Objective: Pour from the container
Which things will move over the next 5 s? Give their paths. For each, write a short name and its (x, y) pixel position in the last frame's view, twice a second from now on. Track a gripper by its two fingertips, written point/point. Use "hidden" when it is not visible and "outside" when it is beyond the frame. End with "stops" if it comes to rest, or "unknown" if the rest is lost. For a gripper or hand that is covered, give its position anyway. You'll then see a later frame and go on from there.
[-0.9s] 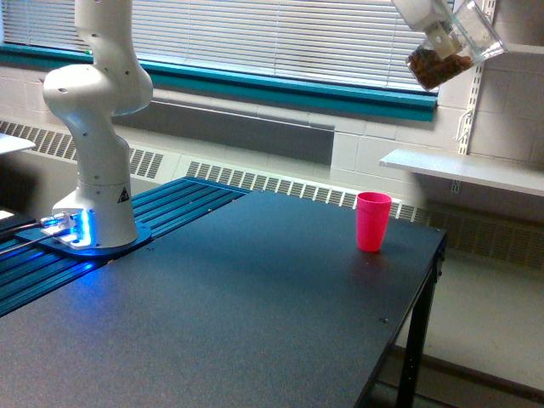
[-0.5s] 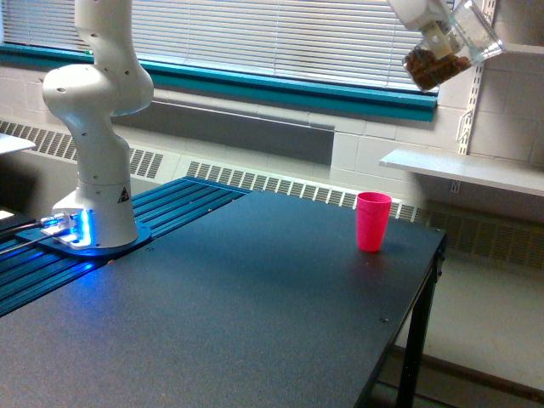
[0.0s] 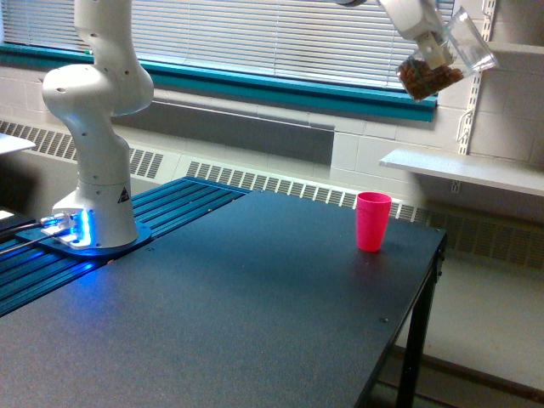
clear plastic container: (445, 56) (430, 71) (404, 81) (389, 98) (374, 116) (364, 132) (356, 148) (348, 160) (344, 168) (342, 174) (347, 175)
brown pellets: (426, 79) (412, 91) (388, 99) (374, 115) (361, 131) (352, 145) (344, 159) (338, 170) (335, 178) (334, 182) (343, 185)
gripper: (445, 64)/(446, 64) (430, 78)/(430, 78) (403, 86)/(403, 87) (374, 111)/(375, 111) (370, 122)/(370, 122) (365, 139)/(365, 138) (355, 154)/(355, 154) (344, 165)/(343, 165) (338, 171)/(338, 171) (339, 176)/(338, 175) (344, 177)/(343, 176)

